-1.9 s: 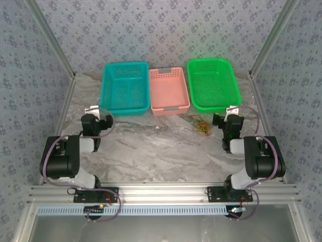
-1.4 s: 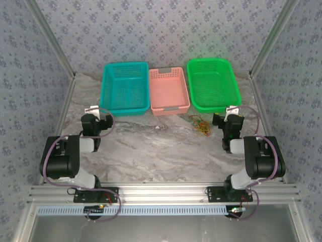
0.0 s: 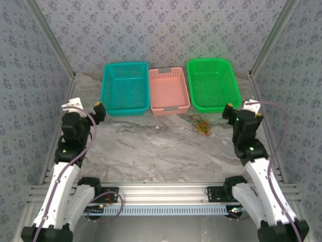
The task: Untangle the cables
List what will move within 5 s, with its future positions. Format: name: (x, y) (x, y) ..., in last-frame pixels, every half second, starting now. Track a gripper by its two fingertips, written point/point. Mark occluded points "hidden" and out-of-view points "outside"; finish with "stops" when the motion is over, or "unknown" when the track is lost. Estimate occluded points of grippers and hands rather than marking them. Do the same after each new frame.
red cable: (201, 125) (201, 125) (201, 125) hidden hidden (167, 138) (162, 141) (158, 143) (157, 136) (157, 138) (162, 135)
red cable: (202, 126) (202, 126) (202, 126) hidden hidden (166, 139) (160, 143) (156, 143) (153, 134) (154, 137) (158, 137)
yellow cable: (203, 128) (203, 128) (203, 128) (203, 129) (193, 132) (168, 137) (163, 140) (159, 141) (155, 135) (157, 137) (162, 136)
yellow cable: (202, 127) (202, 127) (202, 127) (202, 128) (192, 131) (167, 137) (162, 140) (157, 141) (151, 134) (153, 136) (157, 135)
green cable: (200, 124) (200, 124) (200, 124) hidden hidden hidden (159, 138) (151, 141) (150, 137) (152, 140) (157, 138)
robot's left gripper: (78, 109)/(98, 103) (132, 121)/(143, 120) (147, 131)/(157, 132) (147, 131)/(157, 131) (147, 130)/(156, 129) (157, 133)/(165, 131) (154, 131)/(160, 127) (152, 135)/(158, 130) (139, 133)/(149, 123) (147, 139)/(154, 130) (149, 129)/(149, 129)
robot's right gripper: (232, 105)/(253, 113) (197, 121)/(212, 126) (198, 126)/(210, 130) (198, 126)/(207, 127) (190, 130)/(191, 129) (169, 137)/(170, 137) (163, 141)/(163, 141) (162, 142)/(162, 141) (164, 137)/(164, 136) (161, 138)/(161, 138) (167, 137)/(167, 136)

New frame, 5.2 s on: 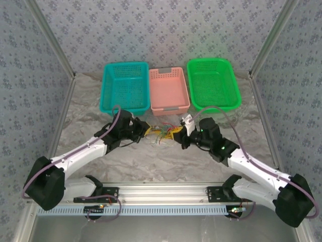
red cable: (166, 131) (155, 147) (153, 151) (152, 152) (150, 153) (153, 143) (156, 142) (153, 145) (148, 148) (145, 151) (144, 152)
red cable: (160, 135) (152, 148) (150, 151) (149, 152) (148, 152) (150, 145) (153, 144) (150, 146) (146, 149) (144, 151) (143, 152)
yellow cable: (166, 134) (154, 148) (151, 151) (150, 152) (150, 152) (149, 141) (152, 140) (150, 143) (146, 146) (144, 148) (144, 149)
yellow cable: (159, 133) (151, 145) (149, 147) (147, 148) (147, 148) (146, 140) (148, 139) (147, 141) (144, 144) (142, 146) (142, 147)
green cable: (160, 136) (150, 149) (148, 151) (146, 152) (146, 153) (147, 147) (150, 146) (147, 147) (143, 148) (141, 149) (140, 150)
robot's left gripper: (149, 128)/(149, 127) (142, 135)/(142, 135) (142, 136)/(142, 136) (141, 137)/(141, 137) (141, 137)/(141, 136) (136, 134)/(136, 133) (138, 132)/(138, 132) (136, 137)/(136, 137) stops
robot's right gripper: (172, 132)/(172, 131) (166, 132)/(173, 130) (159, 143)/(167, 147) (152, 152)/(158, 159) (153, 150)/(157, 154) (160, 137)/(160, 137) (166, 133)/(166, 133) (168, 134)/(176, 134) (155, 147)/(159, 142) (152, 152)/(153, 143) (147, 150)/(148, 146)

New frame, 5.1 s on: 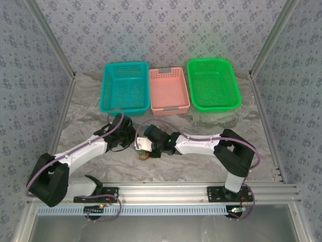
red cable: (144, 153) (144, 152) (157, 142) (170, 132) (175, 130) (180, 128) (183, 127) (181, 125) (180, 124) (185, 120) (202, 101)
red cable: (143, 152) (143, 151) (144, 145) (145, 139) (141, 142) (137, 144) (134, 146) (135, 145) (136, 148) (136, 149) (134, 153)
yellow cable: (143, 149) (144, 149) (148, 144) (152, 140) (155, 140) (157, 140) (159, 139) (159, 136) (159, 135) hidden (155, 133)
yellow cable: (141, 148) (141, 146) (142, 143) (142, 141) (141, 144) (140, 147) (140, 150) (141, 149) (142, 151) (142, 151) (139, 153)
green cable: (140, 150) (138, 149) (142, 145) (146, 141) (143, 144) (140, 146) (138, 148) (139, 147) (142, 147) (139, 149) (130, 153)
robot's left gripper: (136, 136)/(136, 136) (133, 136)/(133, 136) (129, 136)/(129, 136) (125, 136)/(126, 136) (124, 137)/(124, 137) (119, 138)/(119, 137) (119, 139)/(119, 139) (122, 127)/(132, 120) (152, 132)/(164, 133) (156, 133)/(157, 133) (148, 134)/(148, 134)
robot's right gripper: (147, 149)/(147, 148) (151, 148)/(151, 147) (166, 130)/(166, 129) (185, 123)/(186, 123) (193, 122)/(193, 122) (208, 116)/(208, 116) (201, 117)/(201, 117) (196, 115)/(196, 115) (195, 113)/(195, 113) (198, 113)/(198, 113) (222, 91)/(222, 92)

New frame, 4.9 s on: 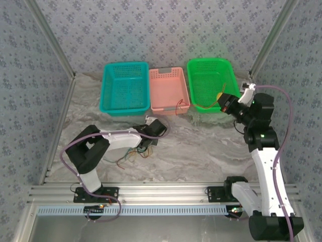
red cable: (200, 103) (212, 93) (204, 98) (187, 106) (182, 109) (181, 110) (183, 110) (193, 103) (202, 98) (206, 96) (203, 93)
yellow cable: (139, 153) (139, 152) (142, 146) (143, 145) (143, 145) (143, 145) (143, 145) (143, 145) hidden hidden hidden
green cable: (129, 153) (132, 152) (135, 147) (136, 146) (136, 146) (136, 146) (136, 146) (136, 146) (136, 146) hidden hidden
robot's left gripper: (149, 135)/(149, 135) (150, 128)/(150, 128) (145, 112)/(153, 113) (156, 113)/(163, 114) (154, 112)/(162, 115) (154, 110)/(161, 113) (157, 111)/(157, 111) (159, 122)/(159, 122) (169, 137)/(169, 137) (173, 138)/(173, 138) (172, 136)/(172, 136)
robot's right gripper: (219, 95)/(219, 95) (228, 88)/(229, 88) (221, 94)/(221, 94) (203, 100)/(203, 100) (198, 104)/(198, 104) (199, 104)/(199, 104) (199, 106)/(199, 106) (215, 85)/(215, 86) (227, 70)/(228, 70) (233, 63)/(233, 64) (228, 62)/(228, 62)

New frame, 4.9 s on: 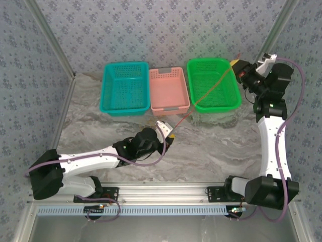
red cable: (206, 95) (190, 85) (213, 81) (235, 78) (208, 91) (182, 103) (180, 101) (178, 98) (159, 96) (141, 93) (127, 92)
robot's left gripper: (173, 136)/(173, 136) (163, 123)/(172, 130) (153, 112)/(163, 119) (142, 132)/(152, 139) (145, 110)/(157, 117) (162, 101)/(171, 113) (169, 103)/(173, 111) (167, 103)/(167, 103) (130, 84)/(130, 84) (127, 73)/(127, 73) (128, 88)/(132, 88)
robot's right gripper: (232, 62)/(232, 62) (218, 64)/(218, 64) (213, 73)/(213, 73) (240, 69)/(240, 69) (209, 76)/(209, 76) (186, 90)/(187, 90) (186, 92)/(186, 92) (189, 84)/(199, 86) (188, 96)/(200, 94) (173, 111)/(185, 108) (171, 112)/(183, 109)

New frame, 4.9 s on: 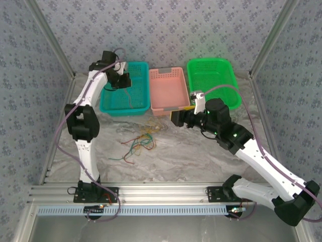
red cable: (137, 148) (137, 148) (137, 148) (137, 148) (138, 147) (141, 147) (147, 142) (153, 135) (159, 128) (167, 128) (163, 131)
yellow cable: (152, 129) (152, 129) (152, 129) (152, 129) (152, 129) (152, 128) (154, 127) (157, 127) (160, 127) (162, 126) (158, 125)
yellow cable: (143, 145) (143, 145) (143, 145) (143, 145) (143, 144) (144, 143) (147, 140) (152, 135) (157, 131) (165, 131) (163, 131)
green cable: (136, 146) (136, 146) (136, 146) (136, 146) (136, 146) (138, 146) (140, 145) (141, 143) (142, 141) (144, 138) (142, 137)
robot's left gripper: (130, 86)/(130, 86) (122, 87)/(131, 85) (126, 102)/(132, 101) (132, 146)/(139, 144) (132, 146)/(139, 144) (136, 144)/(136, 143) (138, 143)/(138, 143) (138, 141)/(138, 141) (139, 137)/(139, 137) (137, 131)/(137, 131) (135, 129)/(135, 129)
robot's right gripper: (171, 112)/(184, 109) (171, 112)/(183, 109) (168, 122)/(179, 120) (155, 148)/(165, 146) (146, 143)/(155, 141) (156, 143)/(160, 143) (149, 138)/(155, 139) (161, 132)/(161, 132) (175, 126)/(176, 126) (185, 126)/(186, 126) (174, 137)/(181, 136)

